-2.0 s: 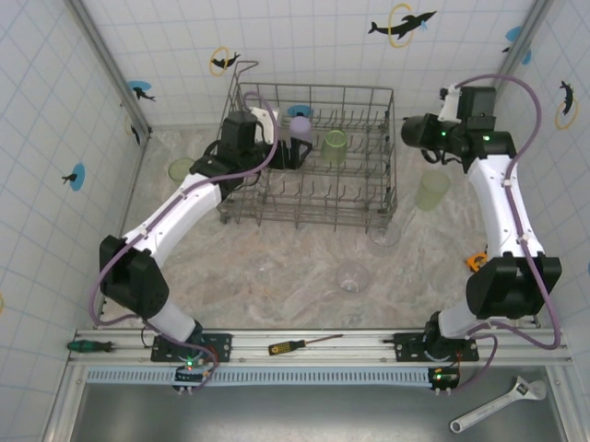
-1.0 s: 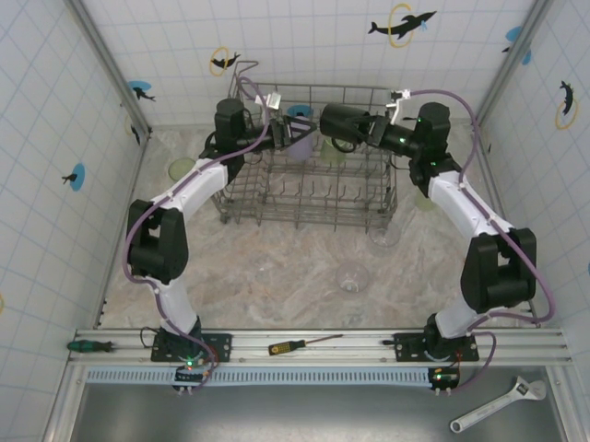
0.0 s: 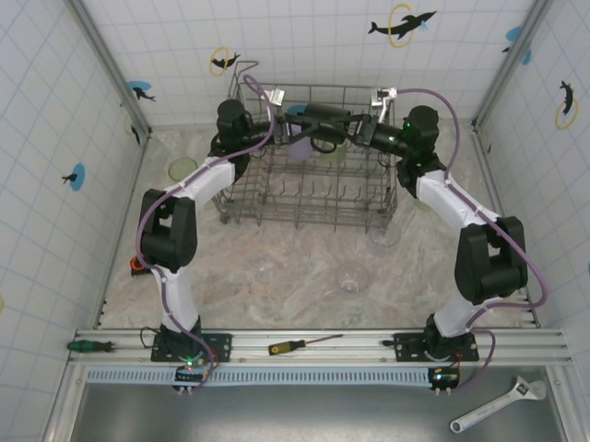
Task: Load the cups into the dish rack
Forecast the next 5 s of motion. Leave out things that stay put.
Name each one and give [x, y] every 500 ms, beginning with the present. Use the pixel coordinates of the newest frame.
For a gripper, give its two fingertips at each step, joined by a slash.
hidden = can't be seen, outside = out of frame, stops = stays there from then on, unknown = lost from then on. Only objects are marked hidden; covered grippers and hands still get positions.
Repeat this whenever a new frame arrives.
black mug: [325, 124] [322, 125] [320, 125] [318, 123] [314, 124] [316, 118] [322, 99] [310, 104] [298, 128] [287, 151] [278, 159]
robot's left gripper: [316, 130]/[318, 126] [316, 131]/[315, 127] [316, 125]/[311, 118] [315, 124]/[309, 118] [310, 126]/[305, 121] [314, 122]/[312, 117] [316, 96]/[317, 93] [299, 104]/[311, 101] [280, 123]/[302, 124] [271, 142]/[296, 147] [265, 150]/[290, 157]
robot's right gripper: [331, 120]/[331, 120] [329, 120]/[329, 121] [328, 121]/[328, 121] [326, 121]/[326, 122] [320, 124]/[320, 124] [324, 124]/[325, 125] [343, 114]/[349, 120] [351, 125]/[364, 132] [342, 144]/[367, 149] [341, 155]/[370, 158] [343, 159]/[372, 161]

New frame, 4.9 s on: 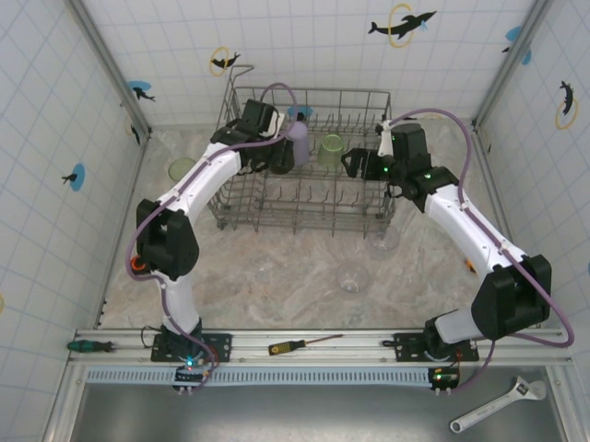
black mug: [278, 157] [276, 165] [276, 168] stops
robot's left gripper: [265, 148]/[291, 154] [264, 155]/[289, 162] [265, 158]/[289, 165] [263, 157]/[288, 158] [263, 161]/[288, 160] [261, 156]/[291, 154] [261, 138]/[292, 134] [253, 121]/[286, 117] [250, 138]/[283, 136] [251, 141]/[283, 139] [250, 143]/[282, 142]
robot's right gripper: [343, 159]/[372, 161] [343, 160]/[372, 163] [342, 161]/[372, 163] [341, 161]/[371, 164] [341, 162]/[371, 164] [341, 164]/[371, 166] [343, 167]/[373, 169] [356, 166]/[388, 168] [399, 152]/[435, 158] [408, 168]/[438, 171] [412, 175]/[431, 177]

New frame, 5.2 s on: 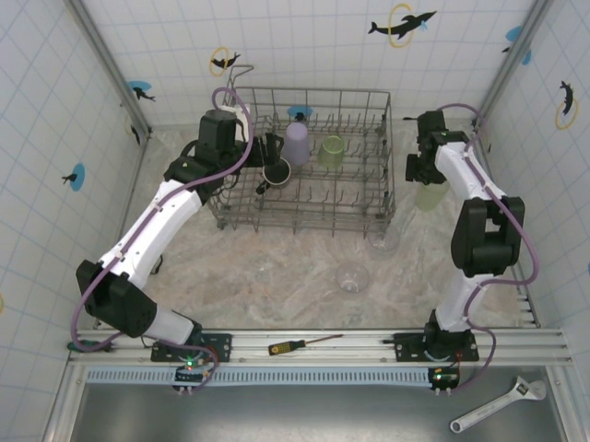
frosted pale green cup: [431, 190] [433, 186] [435, 183] hidden hidden hidden hidden [348, 147] [335, 137] [330, 132] [333, 130]
robot's left gripper: [250, 143]/[282, 142] [250, 143]/[282, 142] [250, 145]/[282, 144] [250, 146]/[282, 144] [252, 148]/[284, 147] [261, 149]/[291, 146] [269, 143]/[295, 136] [280, 138]/[299, 125] [293, 132]/[304, 114] [298, 135]/[306, 115] [306, 127]/[309, 114]
robot's right gripper: [412, 177]/[429, 178] [415, 181]/[422, 182] [420, 182]/[421, 182] [422, 156]/[423, 156] [397, 133]/[397, 133] [369, 145]/[369, 145] [352, 149]/[353, 149] [350, 147]/[351, 147] [341, 134]/[341, 135] [329, 136]/[330, 136] [329, 131]/[329, 131]

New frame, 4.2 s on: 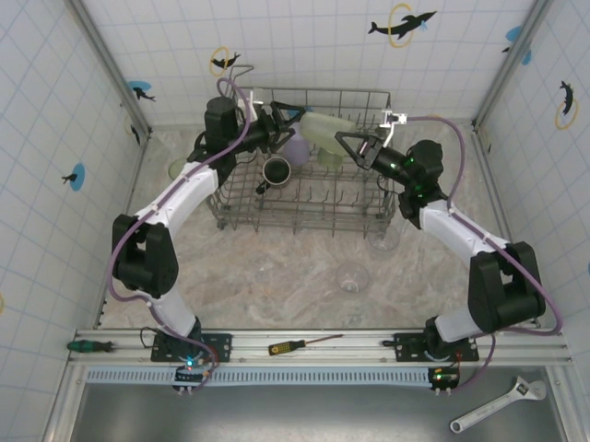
frosted pale green cup: [329, 133] [331, 131] [334, 129] [337, 128] [346, 126] [354, 125] [360, 131] [364, 139] [366, 144] stops
robot's left gripper: [295, 131]/[304, 112] [303, 134]/[310, 115] [309, 125]/[312, 112] [323, 119]/[327, 107] [332, 91]/[342, 82] [334, 107]/[350, 103] [343, 117]/[360, 116] [348, 125]/[365, 126] [351, 127]/[368, 128] [353, 127]/[372, 130] [357, 131]/[384, 135]
robot's right gripper: [337, 134]/[338, 134] [327, 134]/[327, 134] [331, 130]/[331, 130] [338, 131]/[344, 132] [374, 132]/[397, 137] [400, 156]/[432, 162] [401, 168]/[434, 174] [400, 171]/[432, 176] stops

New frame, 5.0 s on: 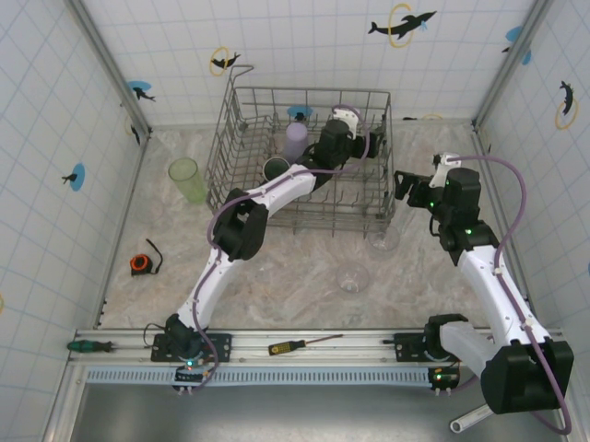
robot's left gripper: [357, 131]/[383, 136] [344, 111]/[374, 115] [302, 131]/[335, 135] [241, 140]/[275, 135] [207, 154]/[241, 144] [183, 157]/[217, 144] [160, 167]/[191, 149] [153, 183]/[180, 162] [160, 193]/[183, 171] [162, 196]/[183, 173] [171, 185]/[175, 181]
robot's right gripper: [397, 173]/[428, 178] [396, 172]/[428, 177] [388, 179]/[418, 184] [376, 185]/[406, 188] [367, 189]/[398, 191] [363, 189]/[394, 190] [362, 189]/[393, 190] [360, 190]/[391, 190] stops

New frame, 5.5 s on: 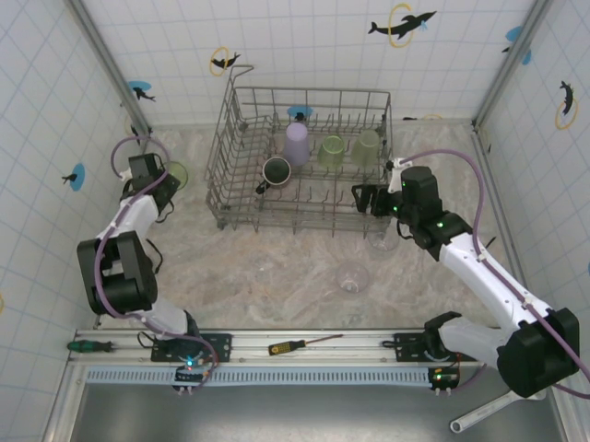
tall transparent green glass: [174, 176] [187, 163] [181, 143] [201, 135] [221, 127] [254, 127] [278, 130] [287, 135] [294, 135] [301, 136] [301, 135]
robot's left gripper: [167, 186]/[168, 185] [180, 177]/[180, 176] [174, 161]/[175, 160] [179, 153]/[179, 152] [205, 145]/[205, 144] [237, 142]/[237, 142] [262, 141]/[262, 141] [270, 144]/[271, 144] [277, 141]/[277, 141] [285, 145]/[285, 144] [282, 146]/[287, 142]
robot's right gripper: [354, 188]/[384, 188] [352, 186]/[383, 186] [349, 187]/[380, 186] [341, 187]/[372, 185] [329, 181]/[356, 180] [312, 162]/[332, 163] [303, 140]/[316, 146] [312, 115]/[319, 132] [317, 119]/[321, 141] [314, 114]/[315, 134] [316, 112]/[316, 127]

